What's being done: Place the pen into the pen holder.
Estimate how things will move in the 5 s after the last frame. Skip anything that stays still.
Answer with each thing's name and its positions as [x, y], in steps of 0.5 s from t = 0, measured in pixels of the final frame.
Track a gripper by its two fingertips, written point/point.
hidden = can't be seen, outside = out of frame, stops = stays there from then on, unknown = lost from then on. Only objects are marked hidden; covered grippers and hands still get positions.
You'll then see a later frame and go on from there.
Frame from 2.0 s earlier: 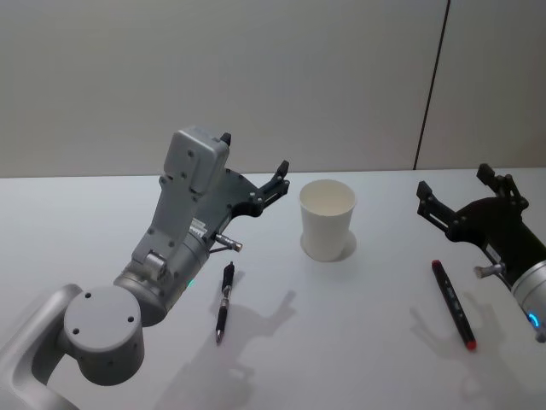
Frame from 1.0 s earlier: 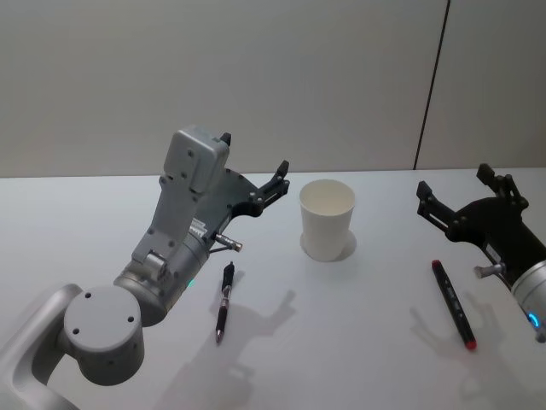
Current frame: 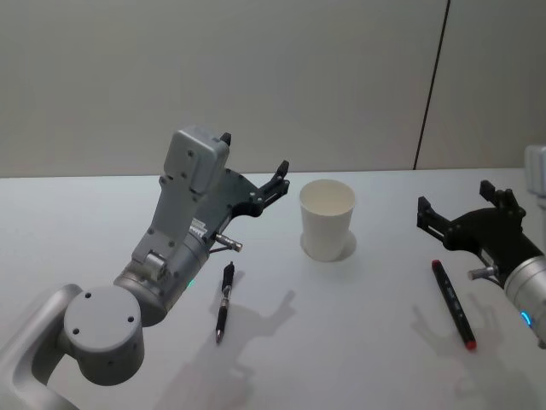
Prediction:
right gripper: [422, 199]/[485, 183] [429, 212]/[490, 197] [434, 225]/[493, 214] [434, 238]/[492, 230] [427, 249]/[484, 243] [425, 254]/[482, 248] [424, 258]/[480, 252] [420, 263]/[475, 258] [418, 267]/[471, 263] [422, 270]/[460, 267] [430, 272]/[449, 271]

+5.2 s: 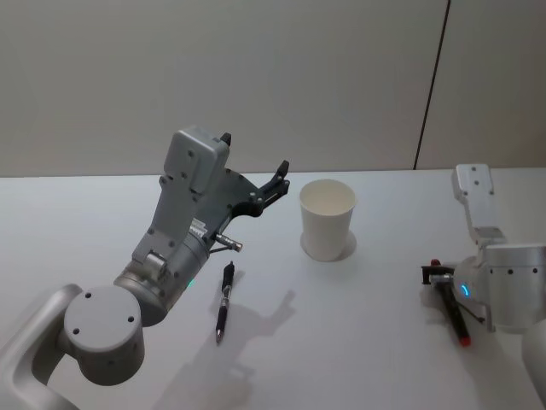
black marker with red ends: [450, 302] [448, 285] [445, 257] [435, 214] [415, 168] [392, 135] [372, 128] [355, 133] [342, 139] [334, 146] [322, 174]
right gripper: [433, 272]/[445, 272] [431, 253]/[444, 251] [428, 221]/[442, 219] [421, 174]/[434, 173] [405, 127]/[419, 125] [385, 95]/[400, 91] [366, 88]/[381, 85] [348, 95]/[362, 91] [334, 103]/[348, 98] [326, 110]/[340, 106] [319, 117]/[340, 111]

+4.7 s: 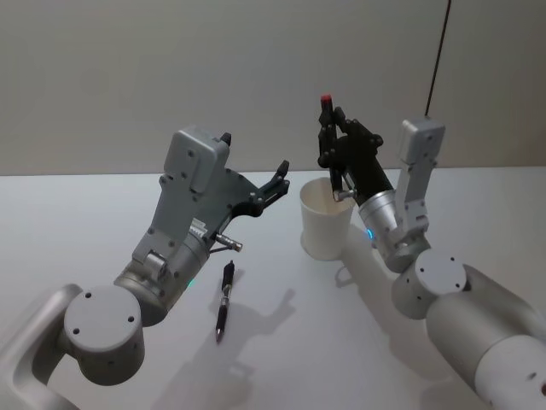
black marker with red ends: [332, 149] [315, 191] [316, 198] [316, 204] stops
left gripper: [227, 134]/[286, 162] [227, 134]/[286, 162] [227, 134]/[286, 162] [227, 134]/[286, 162] [227, 134]/[286, 162] [227, 134]/[286, 162] [227, 134]/[286, 162] [226, 135]/[285, 163] [223, 139]/[283, 165] [220, 142]/[280, 167] [217, 153]/[277, 175]
right gripper: [324, 114]/[338, 109] [316, 119]/[341, 113] [319, 121]/[354, 114] [322, 124]/[367, 115] [345, 127]/[394, 118] [381, 134]/[432, 125] [415, 149]/[469, 139] [440, 166]/[497, 155] [449, 175]/[505, 163] [457, 185]/[514, 171] [464, 192]/[521, 178]

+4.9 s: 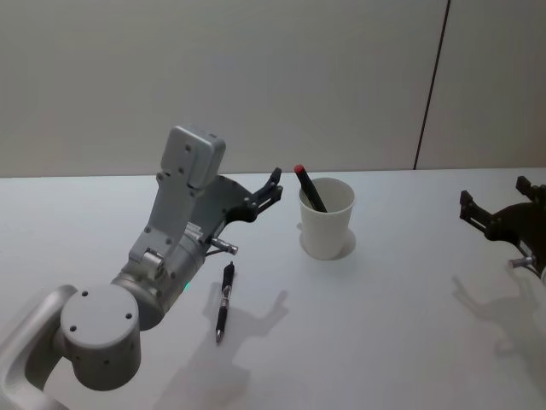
black and silver ballpoint pen: [224, 302] [224, 302] [224, 302] [224, 302] [224, 302] [224, 302] [224, 302] [224, 302] [224, 302] [223, 297] [221, 287]
left gripper: [218, 145]/[278, 169] [216, 183]/[274, 201] [214, 221]/[270, 232] [209, 252]/[264, 260] [202, 274]/[255, 283] [194, 290]/[246, 300] [194, 291]/[245, 302] [197, 294]/[243, 305] [204, 300]/[237, 308] [210, 299]/[227, 304] [210, 291]/[222, 294]

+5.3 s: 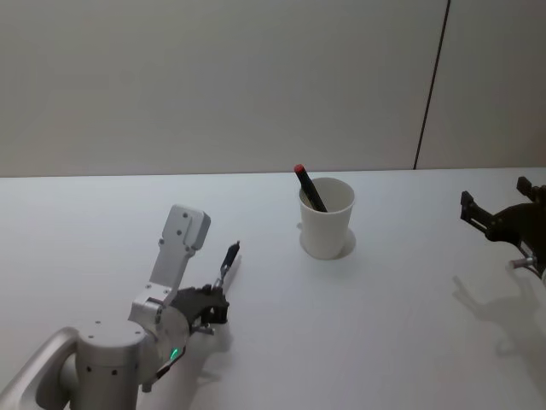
black and silver ballpoint pen: [219, 280] [228, 241] [261, 226] [294, 211] [326, 200] [357, 204] [380, 208] [390, 210] stops
left gripper: [211, 286]/[219, 289] [217, 249]/[226, 251] [247, 235]/[257, 239] [278, 220]/[287, 227] [308, 210]/[317, 219] [336, 215]/[345, 224] [356, 219]/[366, 227] [366, 220]/[375, 229] stops
right gripper: [465, 193]/[522, 179] [465, 193]/[522, 179] [465, 193]/[522, 179] [465, 193]/[522, 179] [465, 193]/[522, 179] [465, 193]/[522, 179] [465, 193]/[522, 179] [465, 193]/[522, 179] [461, 202]/[512, 190] [457, 212]/[502, 202] [450, 222]/[489, 215]

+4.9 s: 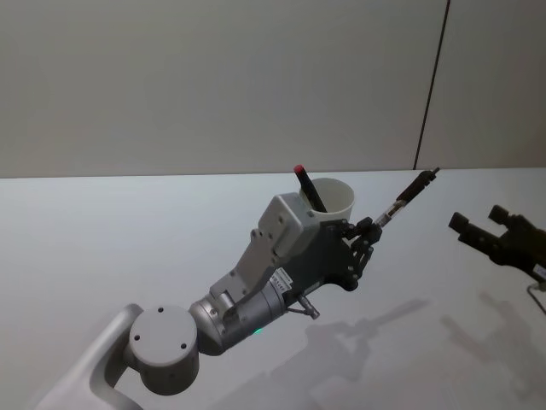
right gripper: [454, 220]/[494, 212] [437, 231]/[467, 228] [427, 218]/[454, 221] [417, 206]/[441, 215] [404, 201]/[426, 211] [393, 197]/[413, 207] [394, 190]/[414, 201] [394, 184]/[414, 195] [398, 182]/[415, 191] [407, 185]/[415, 190] [409, 185]/[415, 190]

